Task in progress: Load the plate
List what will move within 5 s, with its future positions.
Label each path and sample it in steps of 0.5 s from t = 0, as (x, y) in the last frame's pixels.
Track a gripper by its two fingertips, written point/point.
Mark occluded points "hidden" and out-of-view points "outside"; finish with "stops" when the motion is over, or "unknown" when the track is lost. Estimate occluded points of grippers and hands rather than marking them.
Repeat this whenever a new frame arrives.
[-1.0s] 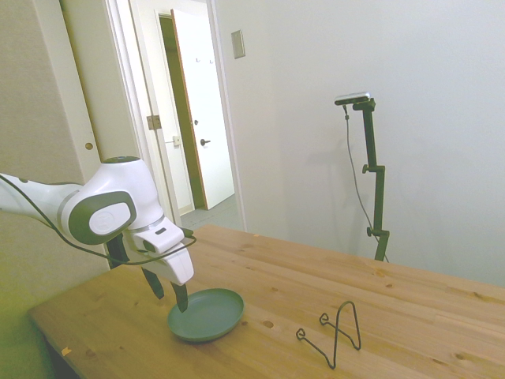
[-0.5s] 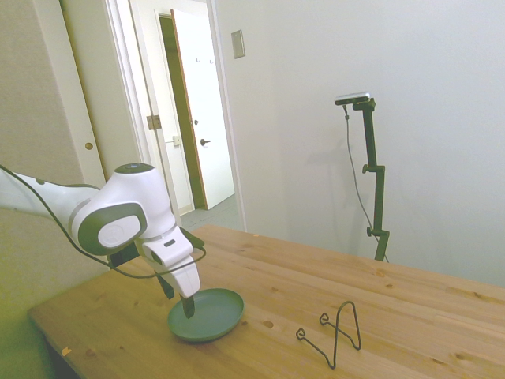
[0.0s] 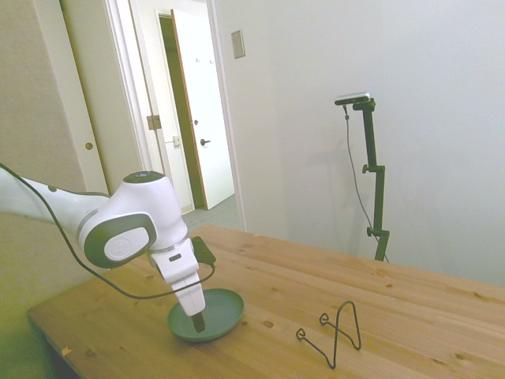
green plate: (205, 315) (205, 315) (205, 315) (205, 315) (204, 313) (197, 314) (204, 296) (224, 278) (259, 268) (286, 257) (292, 245)
gripper: (201, 327)/(191, 304) (210, 338)/(202, 312) (212, 343)/(201, 316) (211, 343)/(202, 320) (207, 340)/(202, 327) (205, 332)/(205, 332) (205, 305)/(205, 305) (225, 269)/(225, 269) (257, 253)/(257, 253) (296, 229)/(296, 229) (295, 219)/(295, 219)

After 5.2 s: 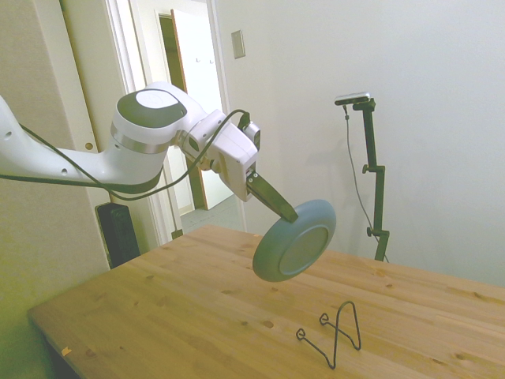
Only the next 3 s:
green plate: (294, 241) (309, 259) (320, 275) (324, 288) (326, 297) (329, 306) (329, 307)
gripper: (292, 215)/(292, 215) (310, 234)/(310, 234) (314, 247)/(314, 247) (316, 260)/(316, 260) (319, 268)/(319, 268) (320, 273)/(320, 273) (322, 264)/(322, 269)

